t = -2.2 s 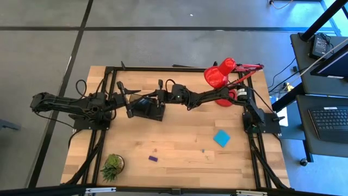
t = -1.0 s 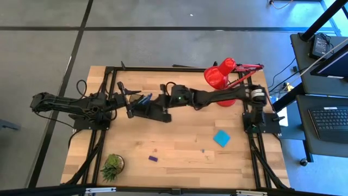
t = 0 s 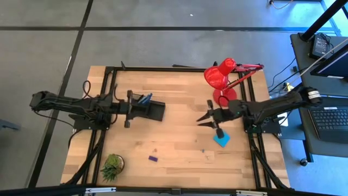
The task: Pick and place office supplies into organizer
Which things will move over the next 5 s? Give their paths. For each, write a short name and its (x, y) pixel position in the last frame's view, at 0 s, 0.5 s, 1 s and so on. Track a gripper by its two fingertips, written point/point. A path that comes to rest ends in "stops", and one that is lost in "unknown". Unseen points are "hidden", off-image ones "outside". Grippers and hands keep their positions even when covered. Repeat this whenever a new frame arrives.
robot's left gripper: (147, 107)/(146, 113) (156, 122)/(153, 128) (162, 136)/(159, 144) (158, 149)/(155, 156) (155, 154)/(153, 161) (154, 156)/(153, 162) (154, 156)/(153, 160) (154, 159)/(154, 161) (145, 130)/(145, 132) (138, 112)/(139, 114) (138, 108)/(138, 109)
robot's right gripper: (198, 125)/(197, 122) (201, 124)/(200, 120) (200, 118)/(199, 115) (200, 119)/(199, 116) stops

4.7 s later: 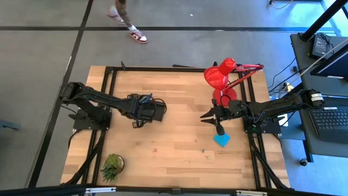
robot's left gripper: (138, 109)/(138, 111) (138, 109)/(138, 111) (138, 109)/(139, 112) (137, 110)/(138, 114) (145, 119)/(146, 123) (157, 148)/(156, 154) stops

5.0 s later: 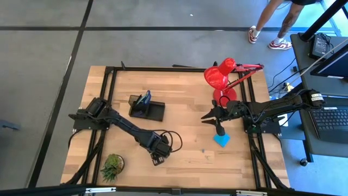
robot's left gripper: (155, 148)/(157, 154) (155, 148)/(156, 152) (155, 148)/(156, 150) (154, 136)/(154, 138) (138, 109)/(139, 111) (138, 109)/(139, 111) (139, 110)/(140, 112) (139, 110)/(140, 113) (153, 116)/(153, 119) (163, 128)/(163, 132) (161, 130)/(161, 134)
robot's right gripper: (201, 122)/(201, 119) (201, 122)/(201, 119) (201, 122)/(201, 119) (201, 122)/(201, 119) (201, 121)/(200, 118) (201, 121)/(200, 118) (201, 122)/(200, 118) (201, 122)/(200, 118) (201, 122)/(200, 118) (202, 125)/(201, 122) (207, 139)/(206, 136)

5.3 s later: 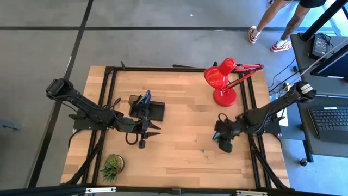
blue sticky note pad: (222, 138) (221, 139) (220, 139) (210, 138) (192, 133) (185, 133) stops
robot's left gripper: (161, 129)/(161, 133) (161, 130)/(161, 133) (161, 130)/(161, 133) (161, 129)/(161, 133) (169, 128)/(169, 132) (179, 131)/(179, 135) (178, 132)/(179, 135) stops
robot's right gripper: (216, 143)/(217, 140) (221, 145)/(222, 142) (223, 142)/(224, 139) (211, 143)/(212, 141) (194, 136)/(194, 133) (188, 136)/(188, 133) (188, 136)/(188, 133) (186, 136)/(186, 133) (187, 147)/(186, 144) (191, 145)/(190, 142) (192, 150)/(191, 147)

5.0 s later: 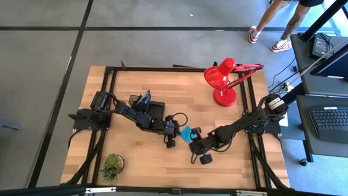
blue sticky note pad: (188, 134) (188, 134) (188, 134) (188, 134) (188, 134) (188, 133) (188, 131) stops
robot's left gripper: (179, 135)/(179, 135) (179, 134)/(179, 135) (179, 134)/(179, 135) (179, 134)/(179, 135) (179, 134)/(179, 135) (179, 134)/(179, 136) (179, 133)/(180, 134) (180, 133)/(180, 135) (182, 127)/(183, 128) (183, 122)/(183, 124) (187, 126)/(187, 128)
robot's right gripper: (192, 150)/(191, 147) (190, 147)/(189, 144) (190, 147)/(189, 141) (190, 145)/(189, 140) (190, 142)/(189, 137) (188, 139)/(187, 134) (185, 138)/(186, 133) (189, 134)/(189, 129) stops

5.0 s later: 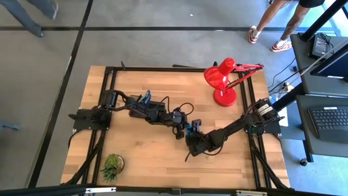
blue sticky note pad: (188, 128) (191, 131) (192, 131) (192, 133) (192, 134) (189, 131) (187, 128) (181, 124) (161, 114) (154, 111) (153, 112)
robot's left gripper: (187, 126)/(187, 128) (187, 127)/(187, 128) (187, 128)/(187, 129) (187, 130)/(187, 131) (187, 129)/(187, 130) (187, 129)/(187, 130) (178, 130)/(178, 132) (167, 130)/(166, 132) (157, 128)/(157, 129) (152, 124)/(152, 125) (152, 123)/(152, 125)
robot's right gripper: (190, 136)/(189, 131) (194, 136)/(193, 132) (194, 133)/(194, 129) (193, 131)/(193, 126) (192, 135)/(192, 130) (193, 134)/(193, 134) (193, 130)/(193, 130) (182, 123)/(182, 122) (161, 113)/(161, 113) (154, 111)/(154, 111) (153, 108)/(153, 108)

